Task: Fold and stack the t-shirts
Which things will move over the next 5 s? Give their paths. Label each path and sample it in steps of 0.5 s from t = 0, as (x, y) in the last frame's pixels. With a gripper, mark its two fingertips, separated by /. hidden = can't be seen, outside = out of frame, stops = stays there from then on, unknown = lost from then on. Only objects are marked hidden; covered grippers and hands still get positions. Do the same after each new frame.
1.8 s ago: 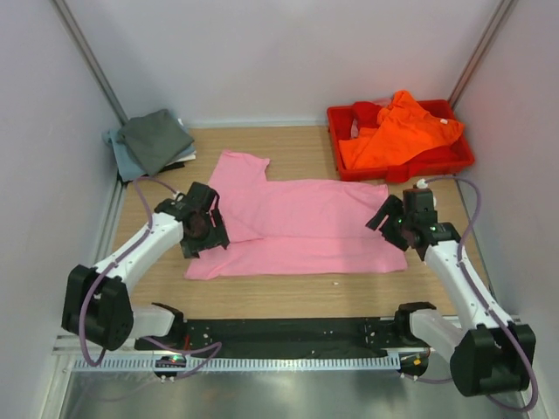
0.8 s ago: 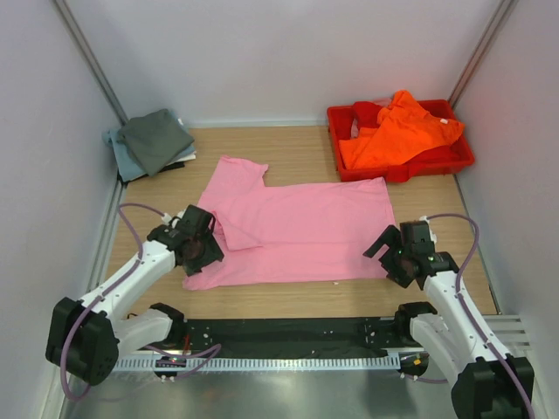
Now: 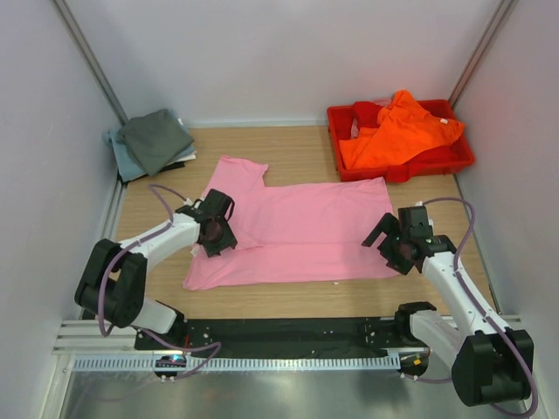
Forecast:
robot's left gripper: (221, 253)/(232, 247) (231, 238)/(241, 233) (252, 185)/(261, 181) (232, 140)/(245, 133) (220, 162)/(232, 155) (222, 162)/(233, 156) (226, 159)/(227, 158) (228, 163)/(229, 163) (217, 168)/(217, 167) (225, 181)/(225, 181) (225, 181)/(225, 180)
robot's right gripper: (364, 244)/(387, 263) (363, 244)/(387, 263) (363, 244)/(387, 263) (362, 232)/(387, 249) (356, 229)/(380, 244) (355, 231)/(380, 246) (354, 232)/(379, 247) (364, 204)/(390, 219) (377, 190)/(395, 198) (375, 183)/(390, 189) (376, 180)/(380, 181)

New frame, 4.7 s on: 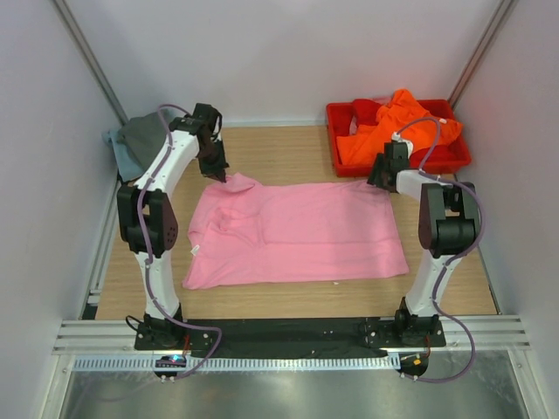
pink t-shirt: (293, 232) (294, 232) (296, 229) (299, 237) (302, 241) (302, 245) (300, 248) (300, 248) (299, 245) (285, 230) (257, 246)
robot's left gripper: (225, 181)/(225, 181) (224, 180)/(224, 180) (220, 179)/(221, 179) (206, 197)/(207, 197) (199, 215)/(199, 215) (193, 226)/(194, 226) (183, 247)/(197, 243) (193, 244)/(206, 239) (217, 251)/(223, 250) (246, 172)/(251, 171) (237, 116)/(265, 112)
robot's right gripper: (374, 181)/(389, 186) (377, 181)/(378, 181) (382, 169)/(383, 169) (392, 186)/(393, 186) (399, 194)/(400, 194) (400, 205)/(401, 206) (396, 214)/(423, 228) (376, 200)/(398, 212) (331, 224)/(351, 229) (283, 269)/(304, 270) (234, 237)/(261, 232)

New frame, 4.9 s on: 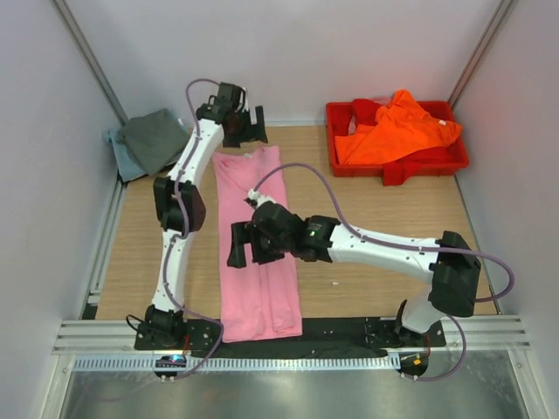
pink t-shirt: (257, 246) (257, 246) (257, 246) (259, 240) (268, 217) stops
robot's left gripper: (242, 146)/(268, 141) (187, 155)/(221, 149) (180, 234)/(212, 229) (176, 235)/(208, 228) (172, 234)/(205, 227) (167, 233)/(200, 225) stops
robot's right gripper: (230, 262)/(256, 256) (276, 175)/(302, 176) (276, 170)/(296, 172) (278, 169)/(278, 169) (286, 143)/(303, 147) (287, 170)/(310, 173) (290, 276)/(304, 276) (293, 281)/(305, 282) (291, 283)/(303, 284) (292, 286)/(298, 287) (283, 287)/(283, 287)

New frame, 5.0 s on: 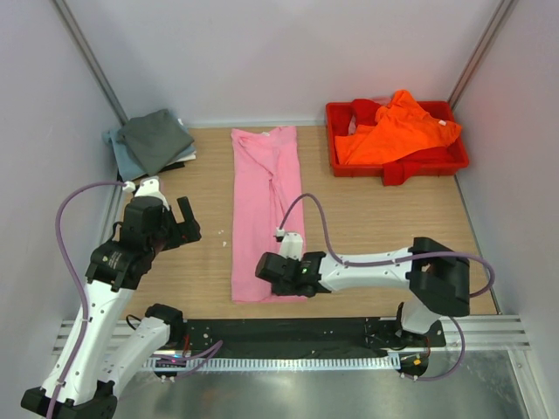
pink t-shirt: (268, 216) (268, 218) (267, 218) (267, 218) (267, 218) (267, 218) (268, 220) (270, 216) (269, 195) (268, 191) (268, 188)
robot's left gripper: (165, 233)/(198, 225) (165, 233)/(198, 225) (184, 248)/(216, 238) (206, 302)/(233, 295) (218, 301)/(238, 293) (226, 298)/(235, 295) (234, 299)/(234, 299) (238, 277)/(239, 277) (232, 224)/(232, 223) (233, 197)/(233, 197) (228, 180)/(249, 174)
robot's right gripper: (277, 286)/(277, 286) (255, 295)/(272, 291) (284, 265)/(315, 265) (300, 298)/(319, 298) (293, 298)/(307, 298) (299, 299)/(303, 299) (305, 301)/(306, 301) (305, 283)/(306, 283) (304, 217)/(305, 217) (303, 194)/(303, 194) (288, 175)/(306, 176)

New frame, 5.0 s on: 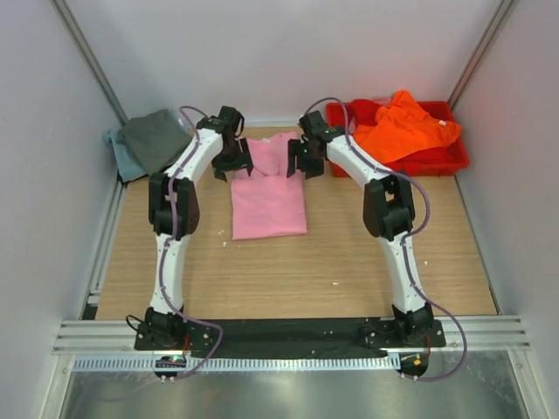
robot's left gripper: (228, 180)/(249, 174) (212, 185)/(242, 174) (209, 220)/(240, 211) (206, 236)/(236, 226) (203, 236)/(233, 226) (202, 237)/(232, 227) (210, 241)/(237, 231) (214, 239)/(239, 229) (218, 240)/(239, 230) (228, 238)/(240, 231) (237, 237)/(237, 237)
robot's right gripper: (288, 175)/(306, 176) (299, 178)/(320, 181) (249, 164)/(274, 177) (255, 134)/(283, 156) (257, 114)/(275, 146) (275, 182)/(296, 199) (297, 216)/(312, 222) (296, 228)/(308, 233) (299, 228)/(304, 231) (300, 229)/(301, 230) (299, 229)/(300, 229)

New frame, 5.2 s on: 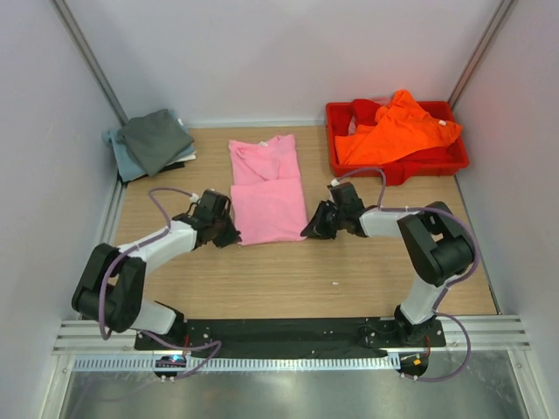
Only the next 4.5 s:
pink t-shirt: (267, 191) (278, 224) (281, 230) (284, 226) (291, 214) (294, 210) stops
robot's left gripper: (239, 239)/(239, 239) (235, 261)/(235, 261) (230, 259)/(230, 259) (237, 252)/(237, 252) (231, 165)/(258, 153) (233, 190)/(258, 179) (259, 190)/(271, 186) (267, 184)/(271, 182) (268, 189)/(269, 188) (268, 188)/(268, 188)
robot's right gripper: (303, 235)/(304, 235) (307, 272)/(308, 272) (318, 265)/(320, 265) (324, 261)/(325, 262) (310, 161)/(335, 171) (313, 182)/(338, 187) (327, 218)/(352, 223) (325, 201)/(346, 207) (320, 191)/(334, 196) (327, 189)/(328, 189)

